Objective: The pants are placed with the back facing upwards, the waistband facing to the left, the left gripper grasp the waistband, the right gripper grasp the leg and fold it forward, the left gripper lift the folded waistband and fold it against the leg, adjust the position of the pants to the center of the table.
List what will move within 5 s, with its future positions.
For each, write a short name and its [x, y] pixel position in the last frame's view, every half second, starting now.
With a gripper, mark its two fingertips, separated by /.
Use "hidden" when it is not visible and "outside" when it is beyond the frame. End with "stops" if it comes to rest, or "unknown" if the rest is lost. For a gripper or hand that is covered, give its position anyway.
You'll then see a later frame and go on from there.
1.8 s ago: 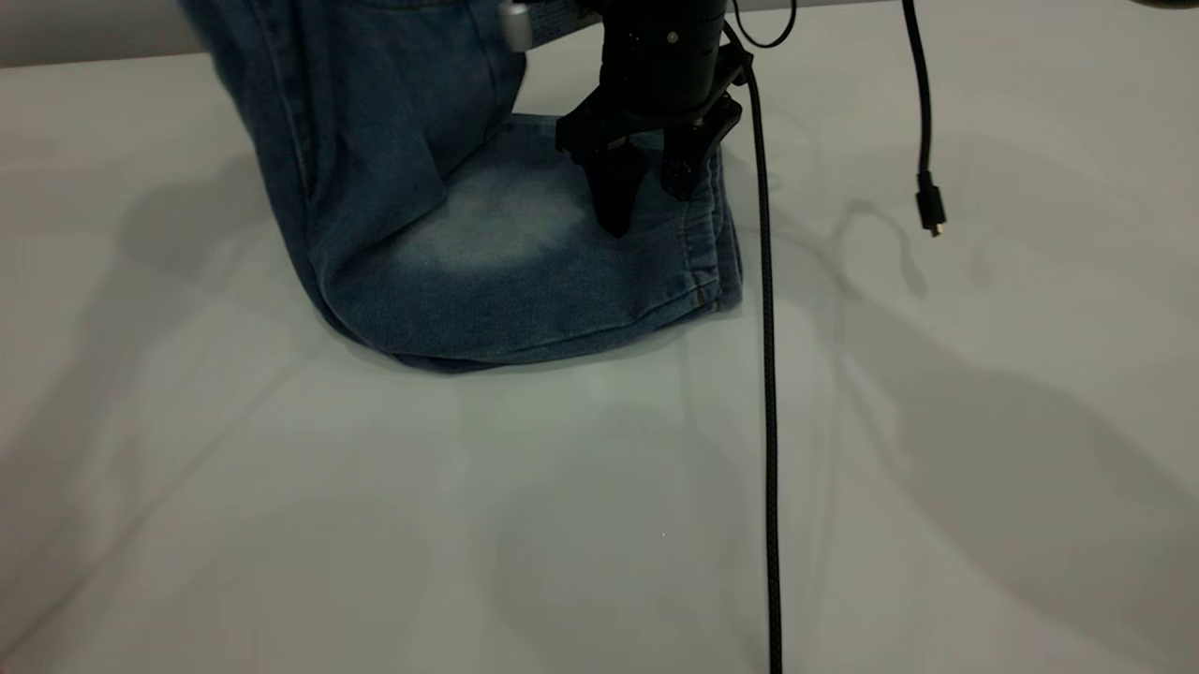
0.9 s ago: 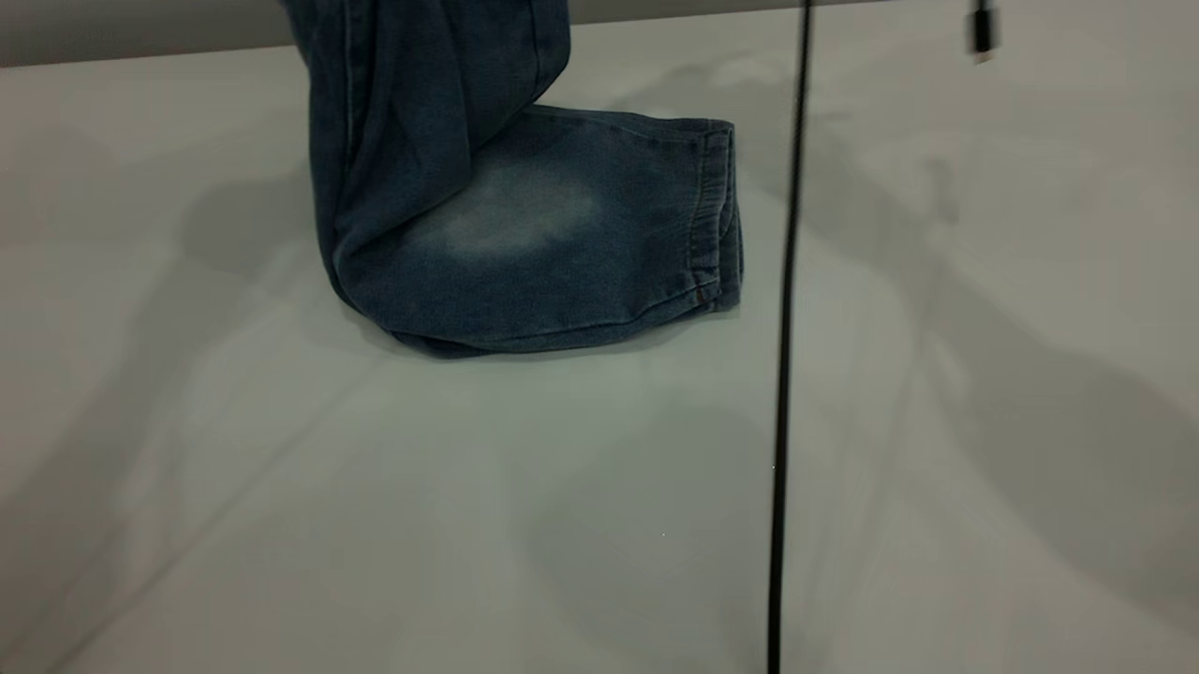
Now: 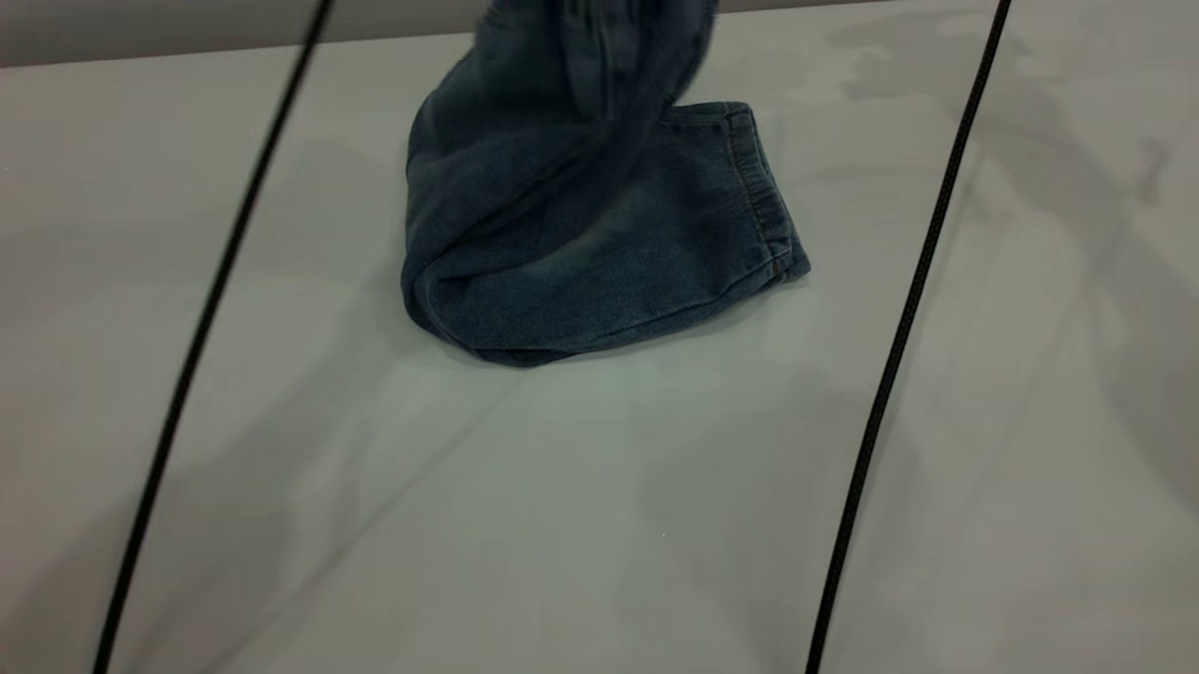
blue denim pants: [585, 197] [603, 202] [606, 205] [608, 207] [611, 210] [611, 213] [579, 213] [548, 213] stops
robot's left gripper: outside [752, 64]/[762, 62] [740, 62]/[769, 58] [716, 6]/outside [569, 30]/[632, 47] [565, 215]/[621, 235] [529, 251]/[578, 281] [498, 220]/[547, 253] [519, 63]/[580, 88] outside outside

